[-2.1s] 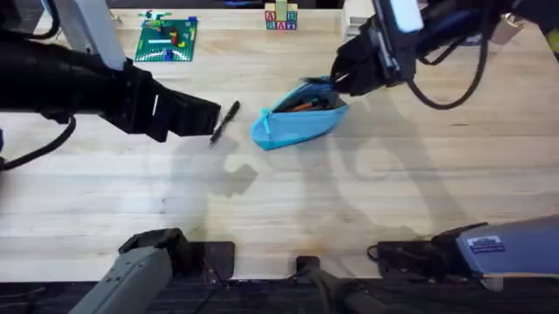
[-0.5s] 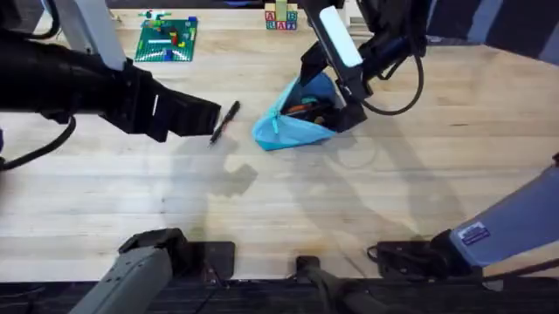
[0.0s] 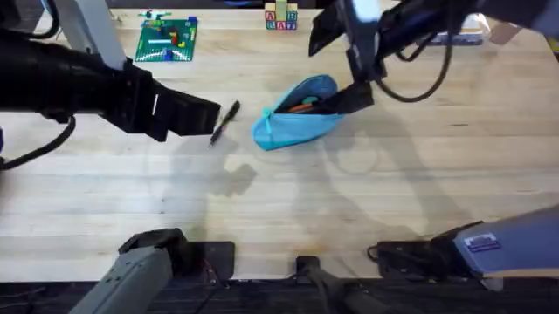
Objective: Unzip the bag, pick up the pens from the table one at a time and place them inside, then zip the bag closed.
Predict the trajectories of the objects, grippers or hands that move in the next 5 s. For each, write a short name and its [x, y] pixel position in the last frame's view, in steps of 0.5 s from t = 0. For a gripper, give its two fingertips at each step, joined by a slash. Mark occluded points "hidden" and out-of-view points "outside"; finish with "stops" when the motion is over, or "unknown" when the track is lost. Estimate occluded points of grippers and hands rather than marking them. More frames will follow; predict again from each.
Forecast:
black pen: [224, 123] [224, 123] [224, 123] [224, 123] [224, 123] [223, 123] [220, 122] [218, 121] [219, 113] [221, 72] [229, 58]
robot's left gripper: [171, 90]/[216, 110] [171, 90]/[216, 110] [169, 90]/[214, 110] [172, 99]/[213, 108] [192, 103]/[226, 117] [205, 106]/[235, 122] [207, 110]/[238, 125] [224, 118]/[224, 118] [230, 113]/[230, 113] [225, 64]/[226, 65] [230, 52]/[230, 53]
robot's right gripper: [320, 100]/[310, 54] [349, 67]/[380, 23] [402, 120]/[444, 79] [433, 152]/[484, 117] [414, 173]/[461, 146] stops

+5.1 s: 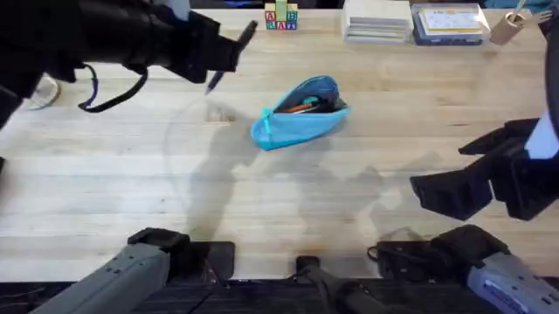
black pen: [231, 57] [291, 68] [305, 91] [307, 95] [307, 93] [308, 99] stops
robot's left gripper: [237, 53]/[237, 53] [297, 64]/[297, 64] [313, 85]/[313, 85] [316, 87]/[316, 87] [316, 87]/[316, 87] [315, 99]/[315, 99] [303, 90]/[332, 105] [301, 56]/[336, 74] [278, 41]/[317, 64] [253, 70]/[293, 91] [225, 87]/[258, 109]

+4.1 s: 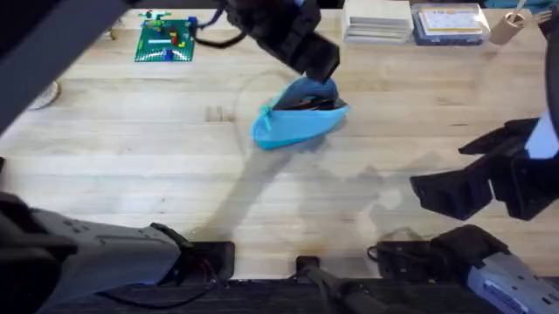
robot's left gripper: [275, 49]/[314, 72] [241, 75]/[281, 95] [224, 87]/[254, 112] [217, 84]/[245, 114] [211, 91]/[231, 128] [206, 99]/[225, 137] [210, 99]/[229, 137] [211, 101]/[229, 139] [217, 109]/[231, 142] [222, 115]/[234, 146] [222, 112]/[234, 144]
robot's right gripper: [414, 173]/[461, 146] [414, 173]/[461, 146] [414, 173]/[461, 146] [414, 173]/[461, 146] [414, 172]/[461, 146] [412, 167]/[460, 142] [403, 170]/[447, 144] [401, 161]/[447, 142] [396, 139]/[445, 128] [334, 127]/[384, 101] [281, 103]/[329, 77]

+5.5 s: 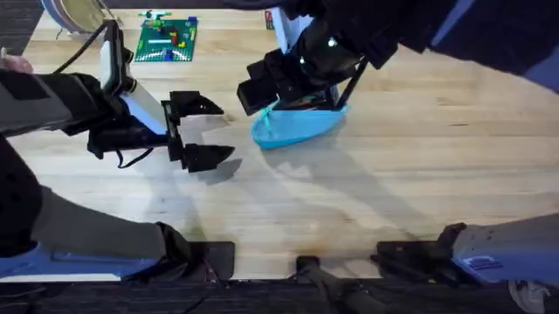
robot's right gripper: [263, 100]/[310, 80] [248, 108]/[298, 86] [236, 123]/[286, 101] [230, 124]/[280, 102] [238, 112]/[285, 96] [238, 112]/[284, 98] [243, 110]/[286, 98] [247, 109]/[284, 99] [252, 113]/[284, 103] [260, 110]/[284, 102] [266, 106]/[275, 103]

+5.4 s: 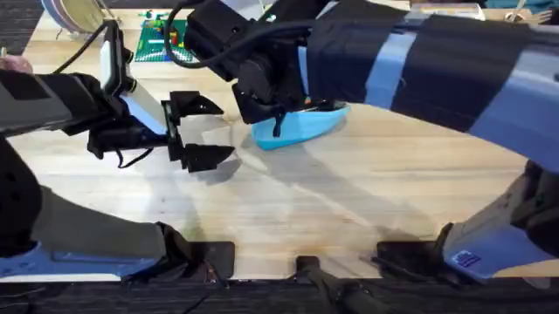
robot's left gripper: [222, 112]/[234, 144] [222, 112]/[234, 144] [222, 112]/[234, 144] [222, 112]/[234, 144] [239, 105]/[247, 141] [255, 102]/[261, 140] [255, 102]/[262, 138] [256, 110]/[260, 131] [260, 124]/[260, 124] stops
robot's right gripper: [268, 105]/[273, 103] [272, 105]/[272, 105] [273, 105]/[273, 105] [272, 102]/[272, 102] [272, 102]/[272, 102] [272, 102]/[272, 102] [272, 102]/[272, 102] [272, 102]/[272, 102] [271, 103]/[272, 103] [274, 103]/[274, 103] [302, 94]/[302, 94]

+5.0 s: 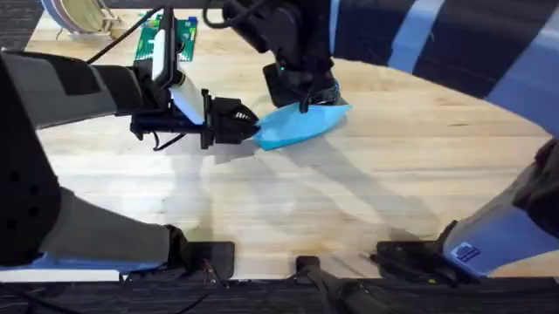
robot's left gripper: [260, 124]/[260, 124] [261, 124]/[261, 124] [261, 125]/[261, 125] [263, 124]/[263, 124] [261, 125]/[261, 125] [261, 125]/[261, 125] [261, 125]/[261, 125] [261, 125]/[261, 125] [261, 125]/[261, 125] [261, 125]/[261, 125] [258, 109]/[263, 144]
robot's right gripper: [302, 94]/[302, 94] [328, 84]/[328, 84] [348, 77]/[348, 77] [357, 75]/[357, 75] [402, 78]/[402, 78] [407, 77]/[407, 77] [417, 48]/[417, 48] [431, 34]/[431, 34] [427, 91]/[429, 91] [393, 99]/[446, 95] [383, 105]/[435, 101]

